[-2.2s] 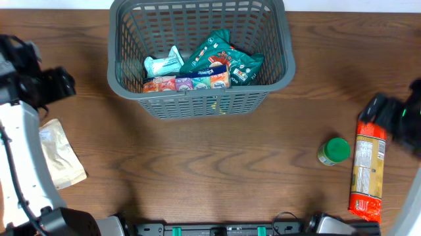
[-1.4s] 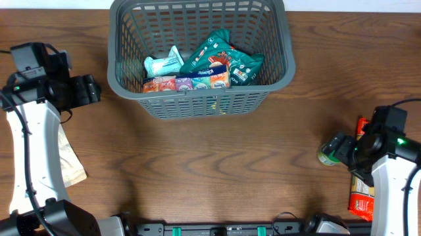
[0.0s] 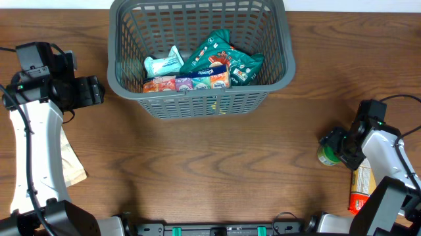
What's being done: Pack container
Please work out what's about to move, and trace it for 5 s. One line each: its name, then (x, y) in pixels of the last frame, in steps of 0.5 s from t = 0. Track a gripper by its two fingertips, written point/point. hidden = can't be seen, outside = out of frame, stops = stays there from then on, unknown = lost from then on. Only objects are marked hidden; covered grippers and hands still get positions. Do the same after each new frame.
green-lidded jar: (334, 151) (335, 152) (336, 151) (292, 95) (247, 38) (205, 48) (197, 61) stops
robot's right gripper: (326, 145)/(344, 161) (329, 148)/(341, 158) (332, 146)/(344, 157) (359, 41)/(380, 46) (250, 10)/outside (200, 52)/(210, 41) (202, 61)/(224, 39) (341, 41)/(382, 53) (371, 106)/(408, 131) (383, 145)/(419, 171) (361, 149)/(392, 168)

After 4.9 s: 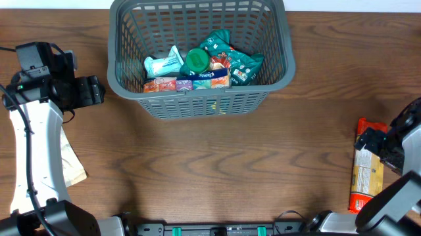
green-lidded jar: (196, 62) (196, 62) (196, 62) (196, 62) (196, 62) (196, 62) (195, 62) (188, 66) (179, 70) (174, 73) (174, 73)
orange spaghetti packet: (368, 169) (368, 169) (366, 168) (358, 115) (349, 62) (320, 19) (221, 25) (199, 51) (196, 55) stops
robot's left gripper: (66, 98)/(97, 91) (66, 98)/(97, 92) (66, 98)/(97, 91) (66, 98)/(98, 92) (67, 100)/(98, 94) (67, 101)/(99, 95) (67, 102)/(99, 96) (68, 103)/(99, 96) (68, 103)/(99, 97) (69, 116)/(101, 109) (12, 163)/(47, 138)
robot's right gripper: (362, 149)/(394, 169) (357, 148)/(387, 165) (360, 142)/(378, 152) (372, 142)/(373, 143) (375, 67)/(376, 68) outside (193, 9)/(194, 7) (182, 45)/(182, 43) (172, 59)/(181, 29) (230, 11)/outside (376, 23)/(420, 37)

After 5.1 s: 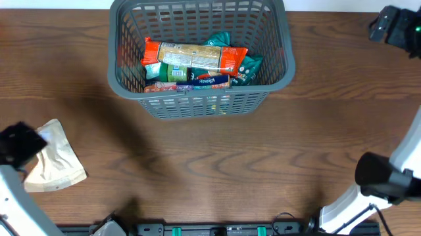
cream-white pouch: (53, 157) (53, 157) (54, 157) (55, 157) (56, 156) (59, 153) (53, 100) (104, 51) (179, 33) (179, 53) (176, 53)
robot's left gripper: outside/(30, 144) outside/(19, 141) (16, 150)/(46, 134) (39, 162)/(66, 148) (43, 160)/(67, 147) (58, 158)/(59, 157) (42, 96)/(43, 95) (104, 14)/(106, 15) (178, 19)/(178, 21) (181, 45)/(184, 52) (161, 17)/(177, 38)
robot's right gripper: (373, 29)/(414, 43) (355, 43)/(391, 56) (357, 38)/(392, 51) (358, 35)/(393, 48) (358, 35)/(394, 47) (359, 36)/(396, 47) (358, 40)/(395, 51) (349, 56)/(385, 66) (347, 59)/(382, 70) (348, 59)/(382, 70) (350, 52)/(385, 60)

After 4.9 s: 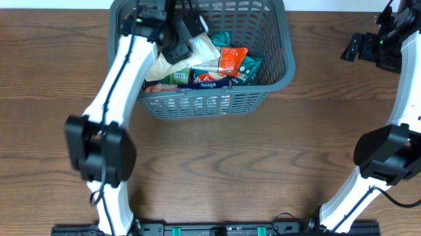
robot's left gripper: (172, 31)/(183, 49) outside/(108, 15) (58, 58)/(93, 62) (68, 113)/(111, 115) (70, 121)/(114, 122) (71, 123)/(115, 123) (71, 123)/(115, 124) (71, 123)/(115, 124) (71, 123)/(115, 124) (71, 123)/(115, 124) (84, 134)/(127, 138)
robot's right gripper: (348, 57)/(383, 66) (350, 32)/(385, 40) (378, 34)/outside (316, 117)/(357, 116) (307, 155)/(346, 155) (308, 158)/(346, 158) (296, 146)/(335, 139) (285, 136)/(321, 129) (291, 134)/(327, 130) stops

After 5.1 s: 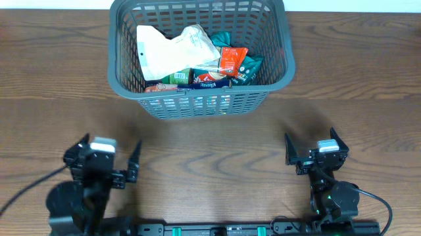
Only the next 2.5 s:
robot's left gripper: (92, 135)/(134, 142) (93, 129)/(132, 129) (95, 135)/(131, 132) (99, 134)/(136, 132) stops

